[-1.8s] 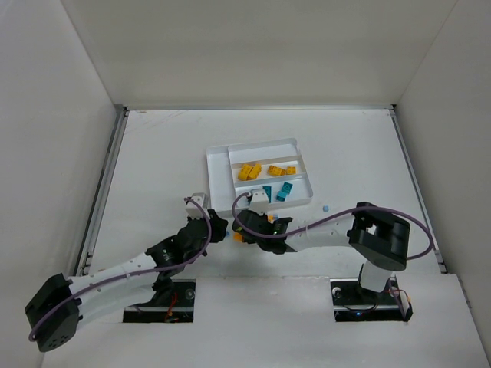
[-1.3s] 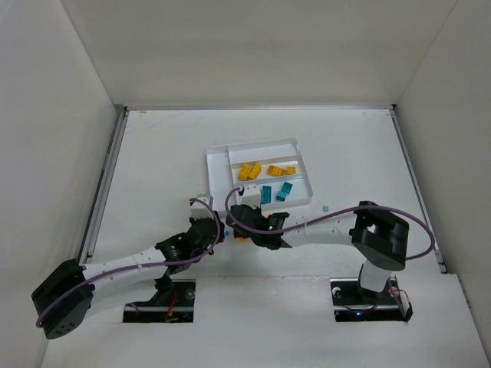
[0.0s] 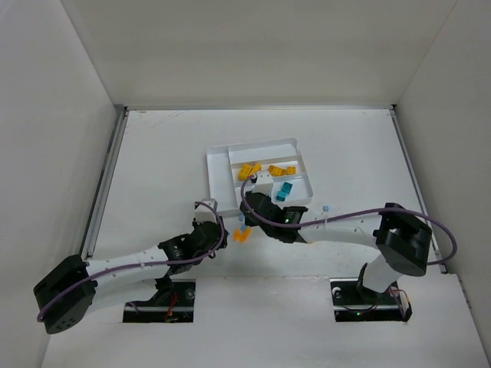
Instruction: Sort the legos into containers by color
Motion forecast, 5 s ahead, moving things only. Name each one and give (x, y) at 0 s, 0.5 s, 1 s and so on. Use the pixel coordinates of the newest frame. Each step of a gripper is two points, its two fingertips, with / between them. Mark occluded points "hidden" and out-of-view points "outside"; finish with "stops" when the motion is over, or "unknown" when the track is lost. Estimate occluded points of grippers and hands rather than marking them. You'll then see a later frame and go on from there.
robot's left gripper: (217, 231)/(226, 231) (217, 229)/(228, 229) (219, 228)/(230, 228) (221, 228)/(231, 228) (222, 229)/(231, 228) (224, 230)/(230, 230) (217, 223)/(222, 222) (209, 214)/(213, 213) (214, 205)/(219, 204) (232, 167)/(236, 165) (239, 148)/(244, 146)
robot's right gripper: (246, 209)/(247, 209) (266, 154)/(267, 154) (271, 144)/(274, 145) (270, 162)/(278, 163) (258, 193)/(266, 193) (249, 207)/(258, 206) (242, 218)/(252, 216) (238, 217)/(246, 215) (241, 216)/(245, 215) (258, 220)/(262, 219) (268, 216)/(272, 216)

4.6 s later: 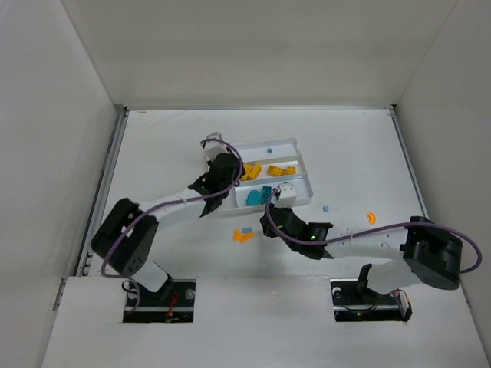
robot's left gripper: (236, 162)/(240, 160) (239, 146)/(245, 144) (236, 154)/(244, 150) (237, 195)/(246, 194) (246, 212)/(255, 213) (247, 224)/(256, 225) (246, 234)/(256, 237) (249, 241)/(259, 245) (246, 239)/(252, 240) (246, 239)/(252, 241) (245, 232)/(251, 233)
robot's right gripper: (262, 219)/(266, 218) (269, 215)/(273, 215) (270, 173)/(274, 173) (264, 147)/(268, 148) (261, 148)/(272, 149) (259, 159)/(271, 160) (260, 166)/(271, 166) (261, 168)/(272, 169) stops

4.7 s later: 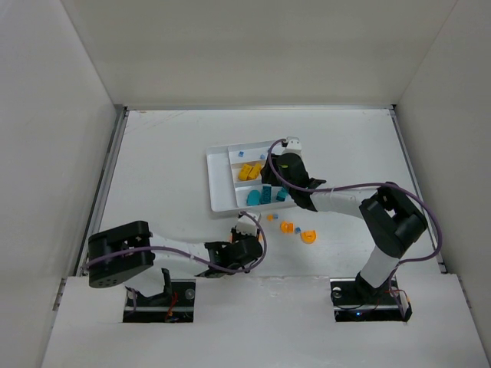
robot's left gripper: (252, 240)/(258, 242) (244, 229)/(248, 230) (247, 237)/(249, 237) (248, 227)/(251, 227) (239, 226)/(242, 226) (229, 224)/(232, 224) (233, 221)/(236, 221) (239, 231)/(242, 232) (235, 228)/(246, 229) (244, 227)/(250, 228) (246, 227)/(250, 227)
robot's right gripper: (262, 171)/(273, 171) (262, 171)/(273, 171) (262, 170)/(270, 171) (261, 170)/(269, 170) (259, 172)/(267, 172) (259, 172)/(267, 172) (258, 173)/(266, 173) (258, 172)/(266, 172) (259, 172)/(267, 172) (262, 178)/(270, 178) (265, 196)/(276, 197)

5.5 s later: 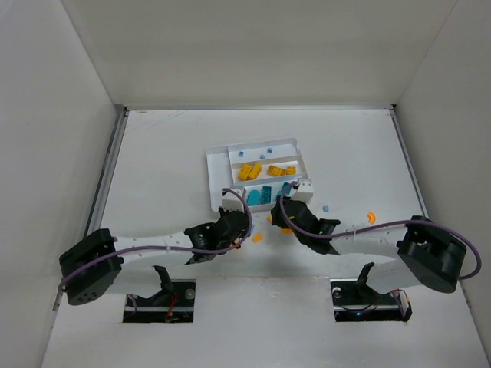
robot's left gripper: (245, 217)/(249, 217) (247, 226)/(256, 228) (248, 229)/(257, 231) (251, 228)/(259, 230) (251, 227)/(260, 230) (251, 226)/(258, 228) (251, 228)/(256, 229) (245, 212)/(249, 213) (245, 179)/(249, 179) (254, 153)/(258, 153) (249, 149)/(254, 148)
robot's right gripper: (272, 210)/(283, 210) (272, 215)/(280, 215) (273, 215)/(279, 215) (276, 213)/(280, 213) (276, 213)/(280, 213) (279, 210)/(283, 210) (284, 203)/(287, 204) (280, 157)/(283, 158) (278, 146)/(285, 148) (296, 163)/(304, 165) (317, 178)/(328, 183)

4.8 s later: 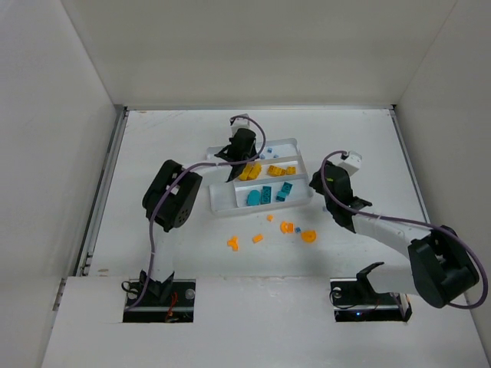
orange rectangular lego: (290, 228) (290, 228) (290, 228) hidden hidden hidden (277, 212) (277, 212) (277, 212) (277, 212) hidden
robot's left gripper: (251, 150)/(254, 149) (251, 150)/(260, 150) (285, 180)/(290, 181) (291, 217)/(300, 222) (294, 227)/(302, 233) (290, 219)/(297, 223) (288, 219)/(297, 224) (291, 222)/(301, 228) (292, 224)/(302, 229) (296, 227)/(300, 229) (295, 218)/(300, 220)
robot's right gripper: (315, 174)/(324, 178) (324, 191)/(333, 195) (330, 199)/(332, 200) (331, 199)/(334, 201) (330, 202)/(334, 204) (329, 202)/(333, 204) (328, 202)/(331, 204) (326, 201)/(329, 203) stops

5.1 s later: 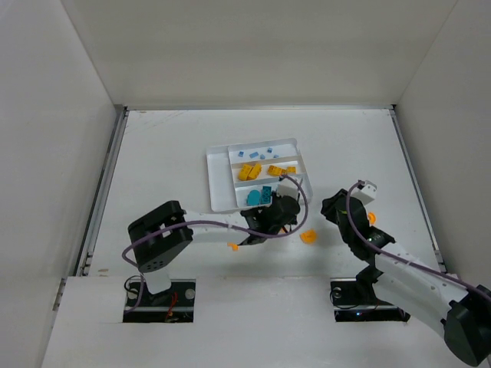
robot's left gripper: (292, 204)/(296, 206) (263, 140)/(268, 140) (259, 147)/(266, 147) (276, 161)/(285, 162) (316, 194)/(327, 198) (318, 206)/(329, 210) (322, 207)/(332, 211) (324, 206)/(330, 209) (322, 213)/(327, 215) (301, 187)/(307, 189) (252, 145)/(257, 144)
robot's right gripper: (324, 200)/(329, 203) (327, 201)/(329, 202) (324, 201)/(328, 203) (333, 194)/(339, 198) (356, 177)/(360, 181) (355, 173)/(360, 177) (354, 172)/(359, 176) (352, 171)/(357, 175) (350, 171)/(355, 175) (348, 172)/(353, 175) (334, 174)/(339, 177)

